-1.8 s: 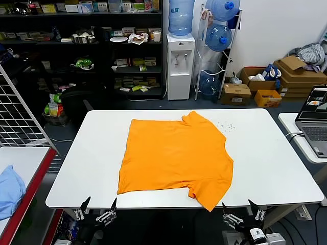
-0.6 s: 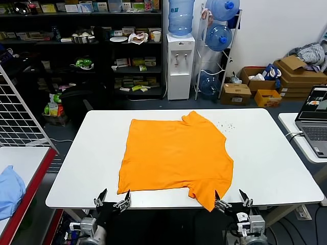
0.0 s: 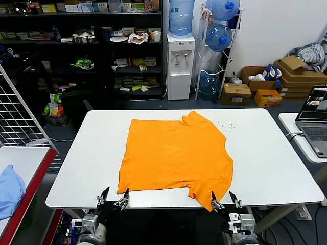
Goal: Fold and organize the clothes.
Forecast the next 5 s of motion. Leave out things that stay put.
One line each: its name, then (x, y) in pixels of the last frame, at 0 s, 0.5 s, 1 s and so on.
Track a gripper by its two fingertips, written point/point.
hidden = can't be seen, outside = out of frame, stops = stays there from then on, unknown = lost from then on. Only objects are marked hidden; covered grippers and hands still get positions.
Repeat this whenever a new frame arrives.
orange T-shirt: (177, 158) (177, 158) (179, 161) (180, 164) (181, 155) (179, 150) stops
robot's left gripper: (111, 188)/(129, 189) (119, 189)/(124, 189) (120, 191)/(121, 191) (120, 189)/(121, 189) (120, 169)/(122, 169) (123, 155)/(124, 155) (120, 153)/(127, 153) (115, 166)/(133, 166) (117, 171)/(136, 171) (117, 169)/(135, 169) (124, 170)/(133, 170)
robot's right gripper: (227, 188)/(212, 188) (220, 189)/(218, 189) (224, 189)/(222, 189) (227, 185)/(225, 185) (225, 162)/(223, 162) (222, 148)/(220, 148) (225, 143)/(213, 143) (239, 153)/(219, 154) (239, 161)/(220, 162) (235, 163)/(218, 164) (230, 165)/(223, 165)

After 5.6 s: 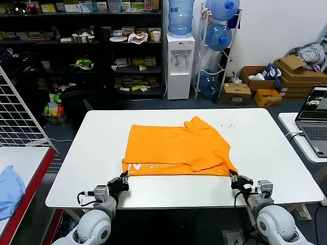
orange T-shirt: (179, 150) (176, 155) (177, 163) (178, 168) stops
robot's left gripper: (127, 170)/(128, 170) (122, 173)/(123, 173) (121, 185)/(123, 185) (114, 181)/(127, 183) (115, 152)/(133, 153) (122, 133)/(138, 134) (122, 136)/(138, 136) (123, 137)/(138, 138) (126, 138)/(137, 139) (131, 137)/(133, 137) (128, 137)/(129, 137)
robot's right gripper: (230, 165)/(228, 165) (236, 177)/(234, 177) (240, 191)/(238, 191) (245, 167)/(231, 168) (236, 131)/(217, 130) (215, 120)/(199, 119) (207, 123)/(191, 122) (204, 129)/(191, 128) (197, 130)/(194, 130) (197, 127)/(195, 127) (203, 126)/(201, 126)

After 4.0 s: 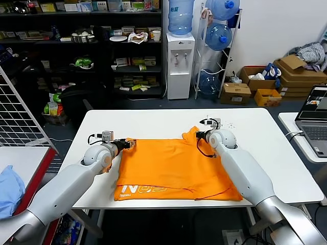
orange T-shirt: (178, 168) (178, 169) (178, 170) (179, 171) (179, 174) (179, 176) (179, 179) (179, 179) (179, 179) (175, 179) (154, 178)
robot's left gripper: (126, 138)/(137, 139) (131, 137)/(133, 137) (128, 137)/(129, 137) (127, 146)/(128, 146) (124, 156)/(125, 157) (120, 165)/(127, 166) (114, 172)/(131, 174) (115, 177)/(131, 179) (121, 180)/(127, 181) (125, 180)/(126, 180) (112, 174)/(114, 174)
robot's right gripper: (197, 130)/(194, 130) (197, 127)/(195, 127) (203, 126)/(201, 126) (213, 137)/(212, 137) (220, 152)/(219, 152) (225, 157)/(216, 158) (232, 157)/(213, 159) (233, 158)/(214, 160) (233, 158)/(214, 160) (233, 158)/(214, 160) (230, 155)/(211, 157)

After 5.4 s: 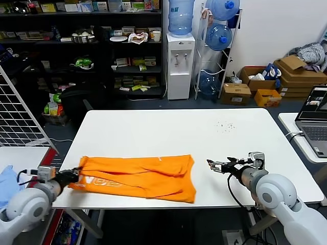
orange T-shirt: (137, 177) (124, 176) (120, 175) (128, 175) (129, 176) stops
robot's left gripper: (79, 165)/(81, 165) (51, 155)/(53, 155) (99, 163)/(100, 163) (127, 163)/(128, 163) (142, 166)/(143, 166) (143, 164)/(152, 164) (110, 156)/(128, 157) (100, 162)/(116, 165) (99, 166)/(112, 169) (108, 167)/(112, 168) (113, 162)/(114, 162)
robot's right gripper: (224, 154)/(206, 156) (222, 153)/(203, 154) (225, 157)/(206, 158) (226, 158)/(207, 159) (226, 159)/(207, 159) (226, 159)/(207, 159) (223, 159)/(205, 159) (224, 160)/(206, 160) (225, 160)/(206, 160) (227, 156)/(209, 156) (247, 136)/(227, 137)

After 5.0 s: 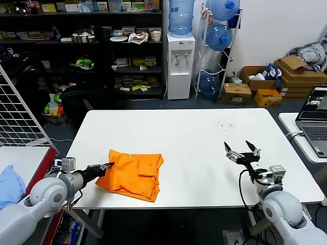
orange T-shirt: (131, 176) (123, 174) (99, 170) (80, 168) (66, 164) (78, 162) (114, 162) (164, 160) (176, 158) (183, 160) (183, 160)
robot's left gripper: (113, 162)/(114, 162) (102, 162)/(104, 162) (77, 157)/(78, 157) (58, 152)/(60, 152) (45, 146)/(47, 146) (62, 149)/(63, 149) (140, 149)/(141, 148) (189, 147)/(190, 147) (203, 143)/(204, 143) (205, 138)/(212, 138) (155, 121)/(172, 119)
robot's right gripper: (247, 136)/(227, 137) (277, 134)/(255, 135) (280, 131)/(257, 132) (277, 130)/(255, 131) (277, 132)/(255, 132) (278, 131)/(255, 131) (277, 133)/(253, 132) (273, 134)/(251, 133) (274, 133)/(251, 132) (270, 133)/(248, 132) (264, 136)/(243, 137)

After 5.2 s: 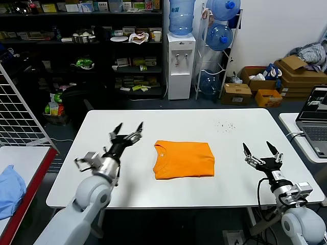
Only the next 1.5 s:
robot's left gripper: (125, 121)/(143, 120) (88, 141)/(111, 145) (83, 155)/(107, 158) (83, 160)/(107, 164)
robot's right gripper: (266, 137)/(244, 138) (271, 144)/(248, 145) (269, 147)/(247, 148) (268, 149)/(245, 150)

